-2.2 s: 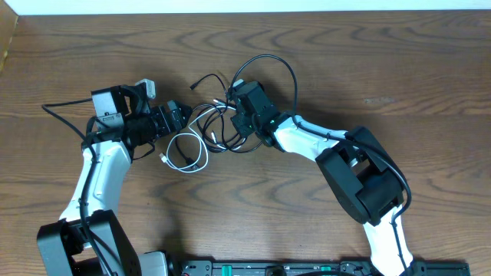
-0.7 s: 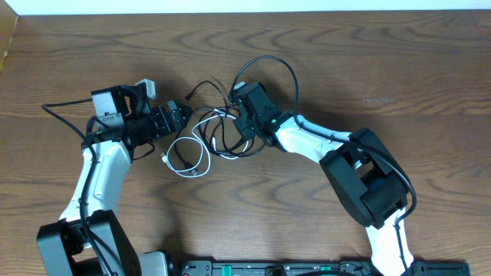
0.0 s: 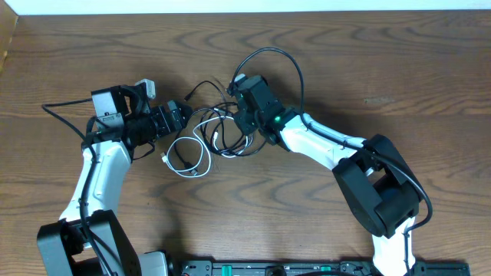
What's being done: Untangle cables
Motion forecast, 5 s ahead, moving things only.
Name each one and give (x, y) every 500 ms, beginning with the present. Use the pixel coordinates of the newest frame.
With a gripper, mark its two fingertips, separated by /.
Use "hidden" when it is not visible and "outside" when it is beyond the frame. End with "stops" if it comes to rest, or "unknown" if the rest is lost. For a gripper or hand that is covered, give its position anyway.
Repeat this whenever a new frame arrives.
white cable: (206, 148) (206, 148) (208, 149) (208, 149) (208, 149) (208, 149) (208, 149) (207, 149) (204, 148) (201, 148) (214, 140)
black cable with small plugs: (219, 123) (219, 123) (219, 125) (219, 125) (220, 126) (220, 126) (220, 126) (220, 127) (219, 128) (217, 129) (220, 134)
robot's right gripper: (241, 110)/(241, 110) (242, 111)/(242, 111) (243, 117)/(243, 117) (243, 112)/(243, 112) (245, 107)/(253, 100) (226, 121)/(237, 112) (206, 146)/(217, 139) (196, 155)/(201, 150) (196, 151)/(196, 151) (186, 132)/(186, 132) (205, 117)/(205, 117)

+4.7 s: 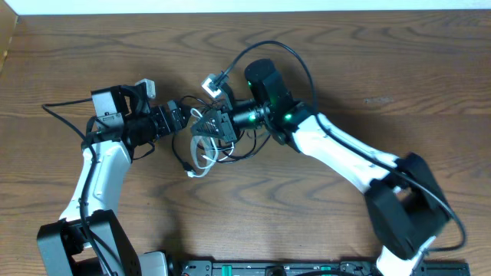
white cable: (206, 149) (219, 135) (232, 121) (255, 88) (288, 67) (336, 67) (362, 77) (364, 87) (371, 90) stops
black cable with USB plug: (219, 141) (226, 146) (243, 150) stops
black cable with small plugs: (217, 130) (222, 137) (232, 151) stops
robot's right gripper: (192, 131)/(192, 131) (212, 106)/(212, 106) (230, 59)/(230, 59) (262, 20)/(262, 20) (321, 15)/(321, 15) (364, 28)/(364, 28) (380, 56)/(380, 56) (373, 80)/(373, 80) (399, 87)/(399, 87) (400, 96)/(437, 99) (405, 49)/(449, 53)

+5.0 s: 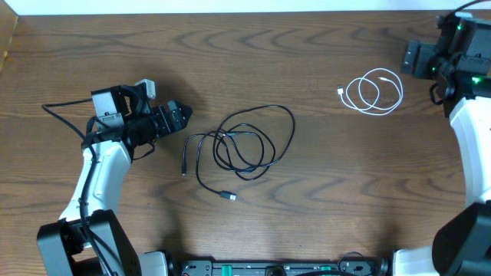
robot's left gripper: (166, 120)/(191, 110) (166, 120)/(191, 110) (159, 109)/(185, 100) (164, 128)/(189, 115) (176, 122)/(177, 121) stops
robot's right gripper: (405, 49)/(449, 53) (345, 70)/(380, 67) (299, 89)/(331, 79) (270, 89)/(292, 80) (267, 98)/(267, 98) (257, 108)/(257, 108) (239, 132)/(246, 129) (229, 135)/(239, 131) (253, 128)/(266, 126) (262, 129)/(282, 128) (263, 129)/(293, 132)

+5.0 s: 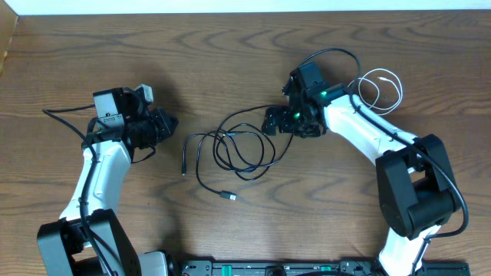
black cable with USB plug: (244, 150) (235, 148) (227, 149) (225, 150) stops
black cable with small plugs: (229, 153) (229, 153) (225, 154) (223, 155) (223, 155) (223, 155) (223, 155) (223, 155) (223, 155) (222, 155) (218, 155)
robot's right gripper: (263, 129)/(293, 132) (247, 134)/(278, 133) (234, 135)/(261, 131) (252, 135)/(268, 131) (230, 149)/(235, 146) (217, 166)/(223, 160) (216, 168)/(223, 159) (218, 168)/(224, 160) (222, 168)/(225, 165) (220, 162)/(220, 162) (201, 136)/(201, 136)

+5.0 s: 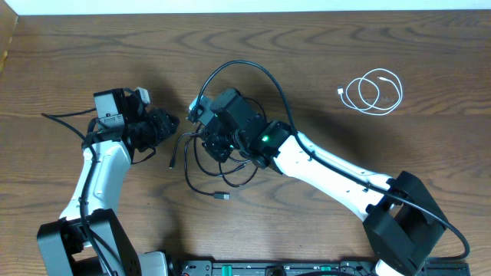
black cable with USB plug: (225, 146) (225, 146) (225, 146) (225, 146) (225, 146) (224, 148) (223, 150) (220, 151) stops
black cable with small plugs: (218, 155) (219, 155) (219, 155) (219, 155) (218, 155) (217, 156) (216, 157) (214, 154) (211, 150) (211, 149) (209, 147)
robot's left gripper: (169, 127)/(178, 120) (172, 133)/(181, 125) (187, 143)/(194, 130) (189, 161)/(196, 134) (196, 151)/(200, 136) (184, 145)/(184, 143) (192, 128)/(193, 127) (178, 120)/(178, 120) (184, 116)/(184, 115) (184, 115)/(185, 114) (177, 114)/(177, 113)
robot's right gripper: (201, 136)/(201, 136) (208, 130)/(208, 130) (212, 130)/(212, 130) (212, 131)/(212, 131) (212, 133)/(212, 133) (210, 126)/(210, 126) (224, 130)/(231, 123) (224, 130)/(238, 117) (197, 158)/(210, 141) (193, 156)/(199, 147) (193, 145)/(193, 145)

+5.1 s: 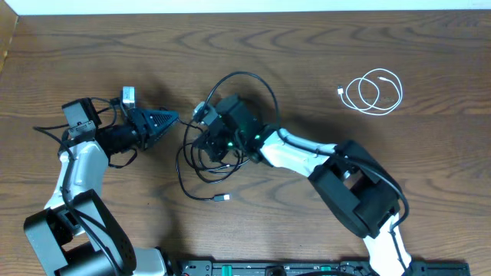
black cable with USB plug: (216, 151) (213, 151) (217, 142) (221, 132) (222, 130) (222, 129) (225, 125) (226, 124) (222, 130) (218, 132) (215, 133)
black cable with small plugs: (209, 146) (209, 122) (216, 107) (224, 93) (226, 90) (226, 91) (227, 96) (229, 109) (225, 124) (223, 132) (222, 136)
robot's left gripper: (176, 115)/(176, 114) (170, 125)/(175, 113) (180, 129)/(191, 117) (186, 137)/(197, 121) (203, 149)/(212, 130) (221, 139)/(232, 121) (227, 131)/(228, 130) (227, 117)/(228, 116) (214, 113)/(214, 112) (206, 114)/(206, 113) (200, 114)/(201, 113)
robot's right gripper: (196, 144)/(196, 144) (199, 99)/(199, 99) (205, 58)/(205, 58) (230, 41)/(230, 41) (230, 41)/(230, 41) (229, 42)/(229, 42) (230, 46)/(230, 46) (239, 77)/(239, 77) (218, 118)/(218, 118) (219, 132)/(234, 123) (223, 147)/(233, 139)

